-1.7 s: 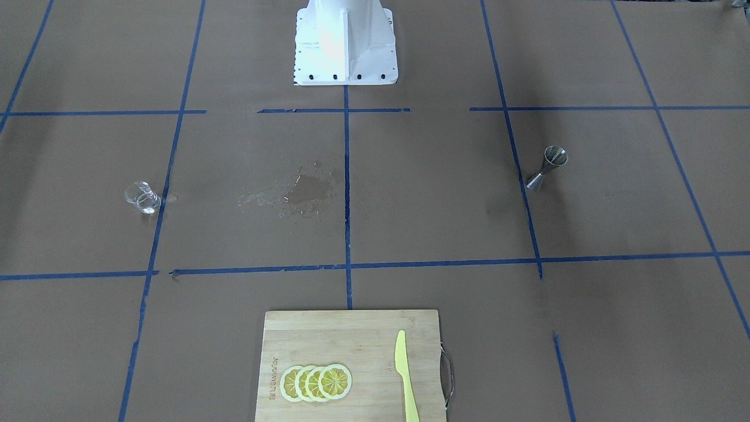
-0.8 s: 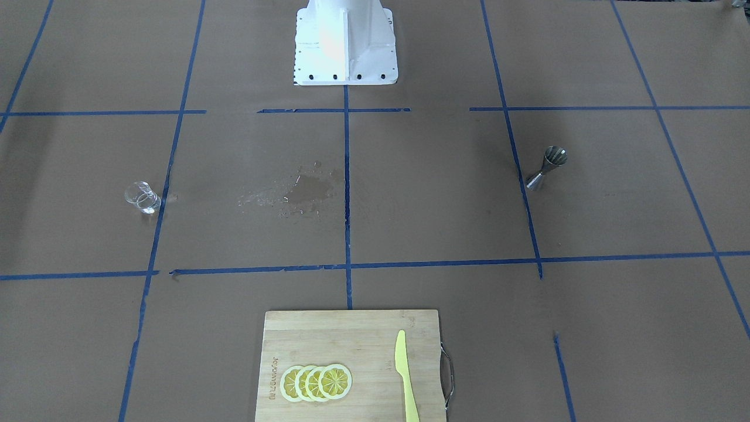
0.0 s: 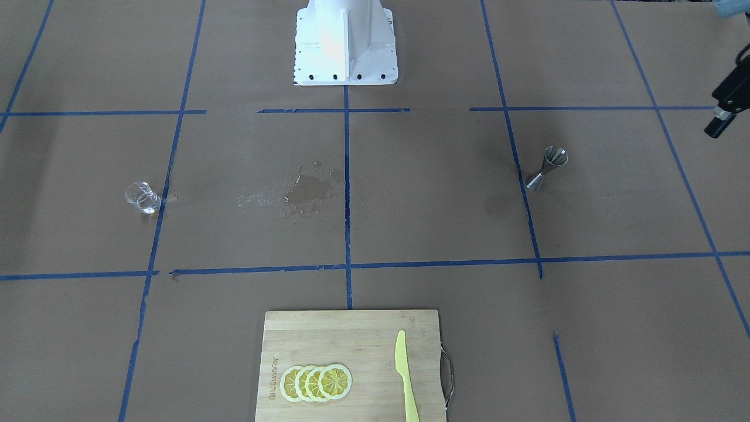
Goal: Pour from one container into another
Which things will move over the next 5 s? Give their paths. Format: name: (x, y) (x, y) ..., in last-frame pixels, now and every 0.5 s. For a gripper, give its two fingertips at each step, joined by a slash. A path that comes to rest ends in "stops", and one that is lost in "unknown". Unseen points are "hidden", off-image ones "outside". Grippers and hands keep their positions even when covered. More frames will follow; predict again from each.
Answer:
robot's left gripper: (724, 142)/(674, 133) (609, 101)/(571, 107) (547, 94)/(518, 109) (549, 124)/(521, 139) (551, 138)/(521, 154) (542, 143)/(513, 159) (550, 145)/(521, 163) (559, 151)/(531, 170) (560, 157)/(534, 174) (562, 168)/(537, 186) (568, 171)/(544, 189)
robot's right gripper: outside outside outside outside outside outside (27, 147)/outside (81, 133)/(40, 128) (92, 116)/(51, 113) stops

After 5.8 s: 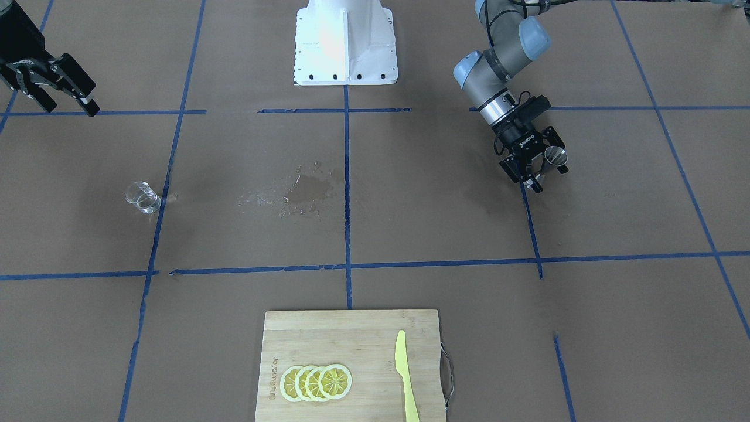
steel jigger: (548, 165) (548, 165) (548, 165) (548, 165) (548, 166) (548, 166) (549, 167) (568, 173) (573, 173) (556, 163) (535, 149)
robot's left gripper: (566, 173)/(543, 191) (569, 173)/(547, 191) (560, 176)/(540, 193) (561, 179)/(544, 193) (565, 182)/(551, 194) (561, 183)/(552, 192) (561, 185)/(554, 191) (582, 195)/(577, 200) (584, 194)/(579, 200) (558, 184)/(551, 189) (526, 172)/(517, 175)
robot's right gripper: (95, 112)/(55, 109) (95, 111)/(55, 108) (95, 110)/(55, 106) (95, 110)/(56, 106) (95, 110)/(56, 106) (95, 110)/(56, 106) (95, 110)/(56, 106) (98, 106)/(59, 103) (120, 106)/(81, 102) (133, 118)/(90, 114) (139, 121)/(95, 118)

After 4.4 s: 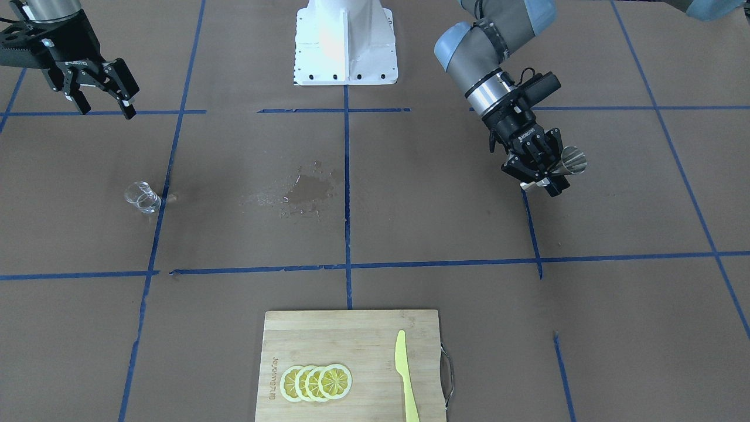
steel jigger: (561, 166) (541, 153) (517, 143) (489, 141) (461, 139) (446, 139) stops
robot's left gripper: (566, 189)/(559, 194) (535, 172)/(526, 177) (506, 173)/(495, 176) (467, 176)/(456, 176) (446, 177)/(435, 175) stops
robot's right gripper: (130, 116)/(88, 111) (138, 121)/(94, 117) (139, 121)/(96, 118) (132, 125)/(87, 121) (128, 129)/(82, 124) (135, 143)/(91, 136) (147, 159)/(103, 153) (153, 173)/(109, 166) (165, 184)/(122, 177) (162, 194)/(120, 189) (162, 195)/(120, 193)

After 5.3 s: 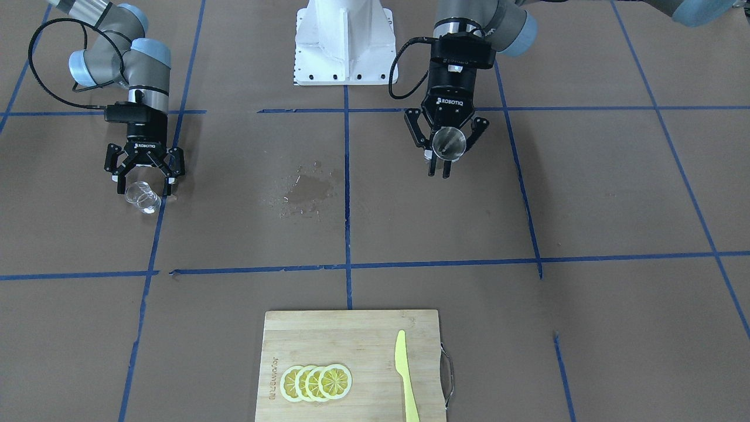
steel jigger: (446, 145) (446, 145) (446, 145) (446, 145) (446, 145) (448, 146) (450, 147) (450, 147) (436, 148) (414, 146) (384, 137)
small clear glass measuring cup: (143, 197) (143, 197) (143, 197) (143, 197) (143, 197) (144, 197) (145, 196) (147, 194) (162, 187) (183, 178) (200, 175)
robot's left gripper: (445, 178)/(433, 177) (444, 178)/(433, 177) (445, 179)/(433, 177) (445, 179)/(434, 177) (445, 179)/(433, 177) (448, 179)/(436, 178) (448, 179)/(437, 178) (448, 179)/(437, 178) (439, 176)/(428, 174) (415, 176)/(405, 174) (374, 155)/(366, 152)
robot's right gripper: (165, 196)/(123, 194) (164, 198)/(121, 196) (163, 200)/(121, 198) (163, 203)/(121, 201) (159, 206)/(121, 204) (157, 211)/(125, 209) (156, 213)/(131, 212) (160, 211)/(136, 211) (172, 202)/(145, 204) (204, 191)/(177, 196) (230, 180)/(203, 188)

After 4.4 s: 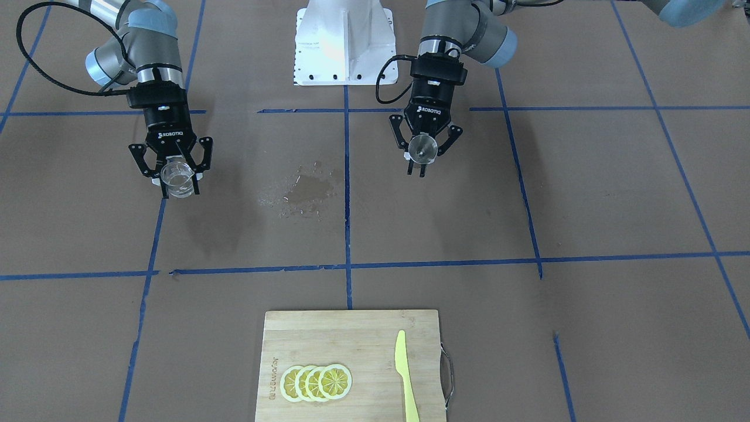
steel jigger: (422, 149) (392, 140) (362, 131) (332, 122) (331, 129) (328, 137) (323, 145) (318, 152) (315, 155) stops
small clear glass measuring cup: (178, 179) (195, 176) (212, 172) (229, 168) (262, 164) (270, 161) (270, 158) (270, 155) (270, 151) (271, 148) (273, 144)
robot's left gripper: (421, 177)/(411, 175) (390, 163)/(381, 160) (344, 144)/(336, 139) (328, 147)/(321, 142) (332, 155)/(324, 150) (332, 159)/(325, 155) (328, 171)/(320, 167) (319, 178)/(311, 173) (318, 178)/(310, 173) (315, 177)/(307, 172) (311, 179)/(303, 175)
robot's right gripper: (193, 195)/(166, 199) (225, 182)/(199, 189) (234, 177)/(208, 186) (253, 182)/(226, 190) (283, 181)/(257, 188) (289, 180)/(264, 187) (288, 176)/(264, 183) (287, 172)/(262, 178) (282, 172)/(259, 178) (286, 167)/(264, 172) (289, 162)/(269, 167)

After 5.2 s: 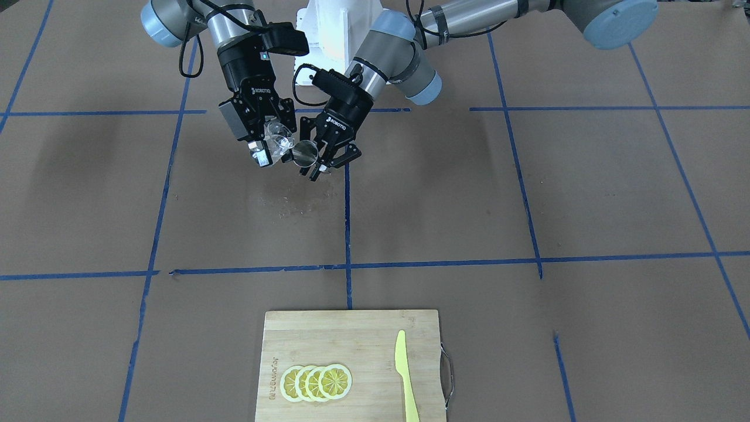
small clear glass measuring cup: (273, 143) (272, 140) (271, 137) (270, 135) (270, 134) (269, 132) (269, 131) stops
robot's right gripper: (288, 161)/(269, 165) (286, 156)/(267, 159) (285, 154)/(268, 155) (283, 154)/(267, 153) (283, 153)/(267, 152) (283, 153)/(267, 152) (283, 153)/(267, 151) (281, 152)/(266, 149) stops

